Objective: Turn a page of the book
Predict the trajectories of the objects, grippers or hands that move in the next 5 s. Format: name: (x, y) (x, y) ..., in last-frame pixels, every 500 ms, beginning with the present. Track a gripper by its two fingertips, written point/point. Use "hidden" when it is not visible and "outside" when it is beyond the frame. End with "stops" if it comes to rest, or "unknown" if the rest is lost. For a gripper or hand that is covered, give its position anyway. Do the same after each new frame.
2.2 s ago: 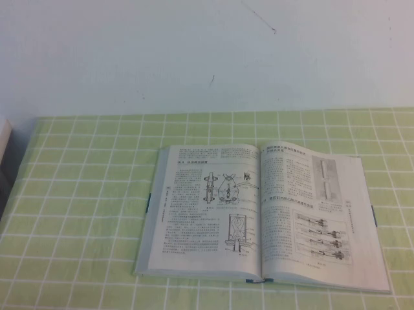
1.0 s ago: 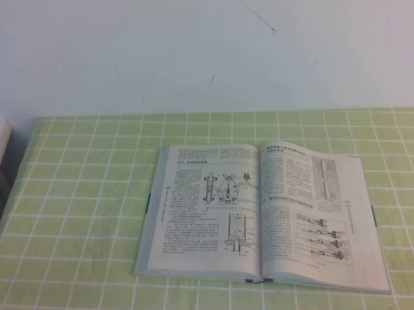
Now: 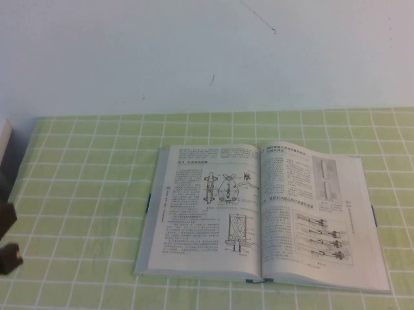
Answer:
robot's left gripper: (7, 211)/(7, 211) (63, 122)/(63, 122) (197, 144)/(197, 144) (260, 195)/(260, 195) (251, 222)/(251, 222) (247, 224)/(247, 224) stops
robot's right gripper: outside outside (402, 176)/(402, 176) (391, 211)/(391, 211) (369, 209)/(372, 209) (340, 215)/(365, 216) (332, 220)/(355, 224) (334, 228)/(357, 231) (330, 230)/(350, 233) (334, 234)/(353, 238) (343, 227)/(360, 231)

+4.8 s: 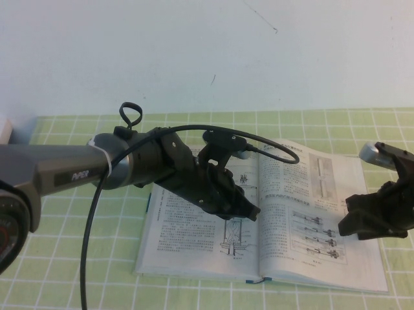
printed book page: (314, 214) (307, 209) (298, 203) (291, 198) (281, 194) (278, 193) (276, 192) (276, 192) (275, 191) (276, 191) (282, 194)
robot's left gripper: (250, 226)/(250, 226) (250, 226)/(250, 226) (250, 226)/(250, 226) (249, 219)/(249, 219) (247, 181)/(247, 181) (311, 205)/(311, 205) (369, 255)/(369, 255) (355, 233)/(355, 233) (352, 276)/(352, 276) (331, 267)/(331, 267) (331, 269)/(331, 269)
robot's right gripper: (340, 228)/(357, 232) (328, 222)/(343, 227) (317, 217)/(331, 224) (307, 202)/(318, 209) (298, 200)/(307, 208) (293, 192)/(301, 200) (293, 192)/(301, 199) (293, 192)/(302, 199) (294, 192)/(302, 199) (294, 192)/(302, 199) (308, 189)/(316, 197)

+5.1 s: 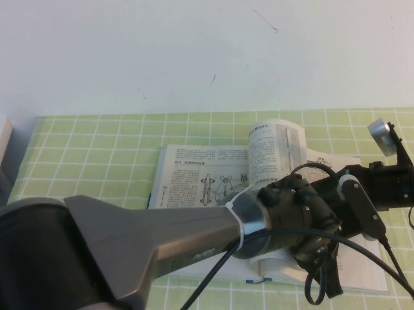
printed book page: (283, 195) (283, 195) (283, 195) (279, 195) (251, 196) (220, 203) (204, 210) stops
robot's left gripper: (330, 268)/(330, 268) (326, 265)/(326, 265) (326, 264)/(326, 265) (315, 258)/(315, 258) (260, 218)/(260, 219) (200, 186)/(200, 186) (159, 93)/(159, 94) (72, 143)/(72, 143) (4, 188)/(4, 188) stops
robot's right gripper: (311, 189)/(319, 196) (320, 189)/(327, 195) (327, 203)/(327, 203) (326, 206)/(326, 206) (326, 207)/(326, 207) (326, 208)/(326, 208) (326, 201)/(326, 201) (400, 99)/(400, 99) outside outside outside

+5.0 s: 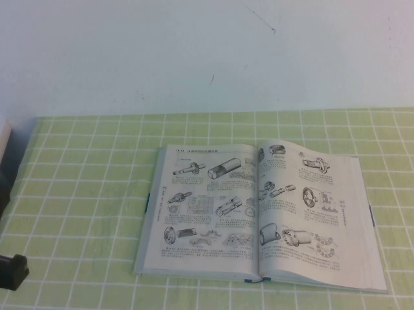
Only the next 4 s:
robot's left gripper: (2, 189)/(2, 189) (2, 189)/(2, 189) (2, 189)/(2, 189) (2, 189)/(2, 189) (2, 189)/(2, 189) (3, 194)/(3, 194) outside outside outside

